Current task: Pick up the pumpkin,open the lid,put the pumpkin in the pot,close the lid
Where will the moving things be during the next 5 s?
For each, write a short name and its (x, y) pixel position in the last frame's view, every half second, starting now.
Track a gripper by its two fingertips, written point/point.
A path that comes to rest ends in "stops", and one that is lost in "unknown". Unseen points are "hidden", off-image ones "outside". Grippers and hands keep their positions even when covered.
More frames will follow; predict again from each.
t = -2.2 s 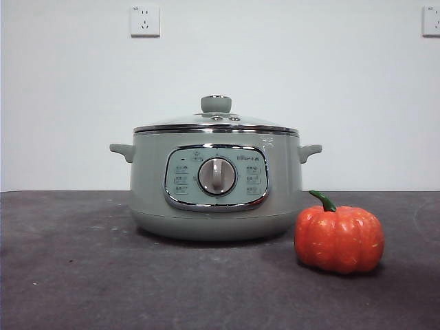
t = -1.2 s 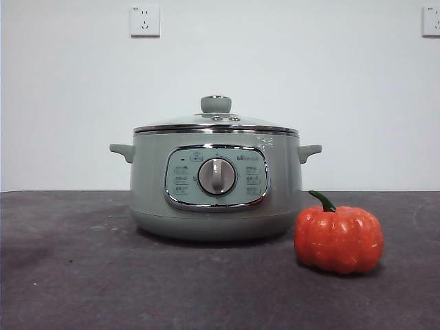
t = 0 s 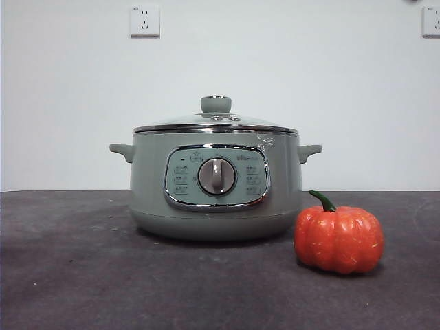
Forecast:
orange pumpkin: (339, 238) (339, 238) (340, 237) (346, 151) (374, 39) (385, 6) (387, 1) (387, 1) (381, 2) (366, 3) (278, 57)
glass pot lid with knob: (216, 120) (216, 120) (216, 120) (216, 120) (216, 120) (216, 120) (216, 120) (216, 120) (211, 105) (197, 69) (132, 0)
left gripper: outside outside outside outside (121, 14)/(148, 0) (165, 61)/(200, 48) (202, 105)/(246, 94) (204, 111)/(244, 107) (201, 93)/(230, 91) (187, 53)/(218, 49) outside
right gripper: outside (323, 158)/(382, 179) (309, 231)/(371, 226) (316, 146)/(384, 148) (345, 29)/(415, 46) outside outside outside outside (340, 0)/(406, 10) (253, 45)/(308, 66)

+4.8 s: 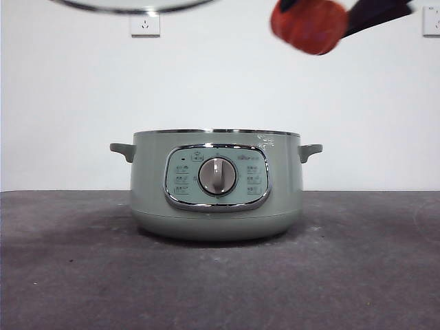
orange pumpkin: (309, 25) (225, 109) hidden hidden hidden hidden hidden hidden hidden hidden hidden
glass pot lid with knob: (132, 0) hidden hidden hidden hidden (160, 36) (198, 87) (209, 115) (213, 116) (218, 119) (217, 120)
left gripper: outside outside outside outside outside (151, 16)/(184, 10) (187, 70)/(218, 67) (198, 103)/(228, 100) (202, 106)/(232, 103) (206, 109)/(236, 106) (203, 112)/(236, 106)
right gripper: (282, 10)/(341, 36) (204, 106)/(252, 115) (210, 153)/(252, 155) (215, 142)/(262, 144) (233, 47)/(285, 56) outside outside outside outside outside outside

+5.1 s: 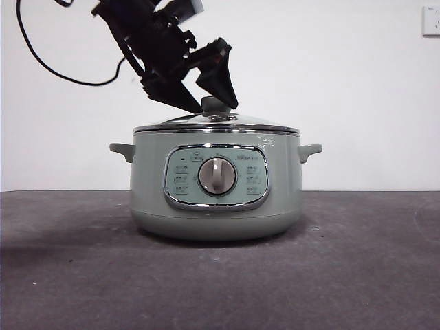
left gripper: (203, 112)/(236, 107) (143, 16)/(172, 0) outside outside outside outside outside outside outside outside outside

